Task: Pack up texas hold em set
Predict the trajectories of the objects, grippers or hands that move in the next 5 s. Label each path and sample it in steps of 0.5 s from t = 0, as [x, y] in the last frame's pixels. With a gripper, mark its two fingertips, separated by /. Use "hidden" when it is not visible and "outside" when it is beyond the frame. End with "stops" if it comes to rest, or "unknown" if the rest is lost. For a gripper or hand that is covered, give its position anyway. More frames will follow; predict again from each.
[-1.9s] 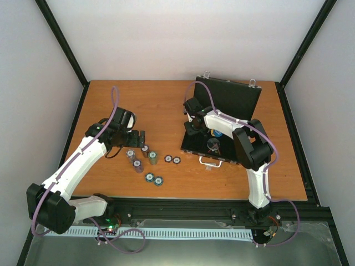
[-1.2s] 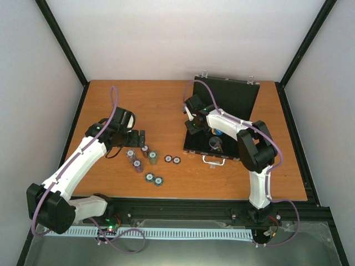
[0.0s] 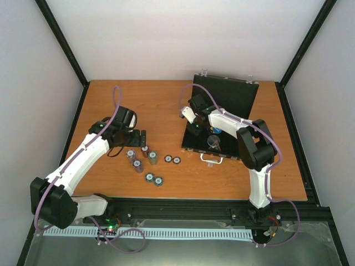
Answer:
robot's right gripper: [192, 129]/[193, 127] [192, 128]/[193, 126] [192, 128]/[194, 126] [193, 131]/[196, 127] [194, 128]/[197, 123] [194, 126]/[200, 119] [191, 123]/[200, 113] [190, 125]/[200, 115] [191, 131]/[200, 122] [191, 129]/[201, 120] [192, 125]/[202, 117]

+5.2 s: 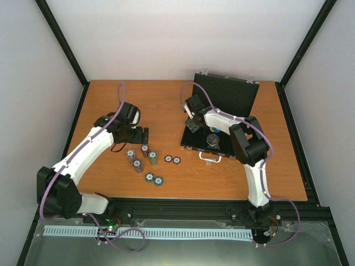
robot's left gripper: [128, 138]/[148, 138] [128, 136]/[148, 136] [125, 133]/[146, 134] [121, 132]/[143, 133] [121, 133]/[142, 134] [121, 133]/[142, 134] [117, 133]/[139, 134] [117, 134]/[139, 135] stops
robot's right gripper: [191, 126]/[201, 117] [188, 120]/[201, 110] [190, 117]/[207, 108] [173, 150]/[188, 139] [173, 166]/[185, 156] [172, 166]/[182, 158] [172, 164]/[182, 158] [174, 163]/[180, 159] [175, 161]/[181, 157] [169, 160]/[180, 153] [164, 163]/[174, 155]

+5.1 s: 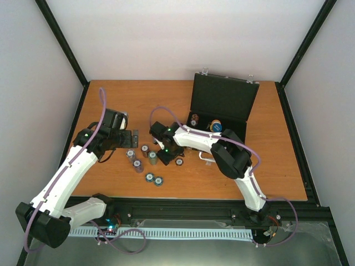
robot's right gripper: [164, 163]/[174, 155] [167, 161]/[172, 156] [168, 159]/[172, 155] [166, 160]/[177, 150] [163, 153]/[177, 141] [164, 156]/[177, 146] [168, 158]/[178, 149] [171, 156]/[177, 151] [170, 156]/[177, 151] [166, 154]/[175, 147] [166, 158]/[175, 150]

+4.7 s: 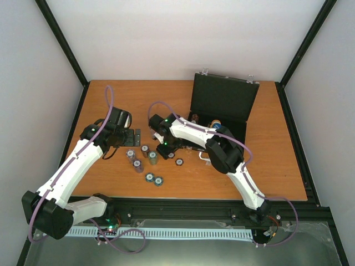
short dark chip stack: [171, 155] [172, 155] [173, 155] [173, 155] hidden hidden hidden [178, 151] stops
robot's right gripper: [165, 158]/[174, 151] [168, 156]/[174, 151] [167, 156]/[174, 151] [169, 160]/[178, 152] [170, 159]/[177, 153] [170, 158]/[176, 154] [171, 158]/[176, 154] [171, 156]/[177, 151] [166, 159]/[181, 148] [167, 154]/[181, 150] [169, 148]/[182, 149]

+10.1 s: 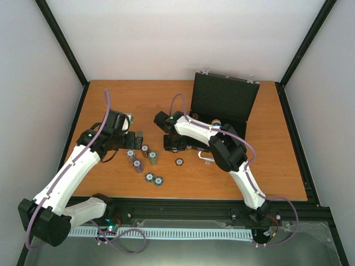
robot's left gripper: [122, 138]/[143, 140] [122, 138]/[143, 140] [122, 138]/[143, 140] [124, 138]/[145, 140] [147, 131]/[163, 135] [163, 141]/[177, 148] [167, 142]/[179, 150] [170, 144]/[181, 152] [171, 144]/[179, 149] [172, 145]/[178, 148] [172, 145]/[174, 147]
robot's right gripper: [170, 151]/[179, 151] [171, 151]/[178, 151] [170, 152]/[175, 151] [165, 148]/[184, 144] [193, 119]/[214, 119] [218, 119]/[241, 120] [220, 124]/[243, 125] [221, 126]/[244, 126] [221, 127]/[243, 128] [221, 130]/[243, 130] [221, 130]/[244, 131]

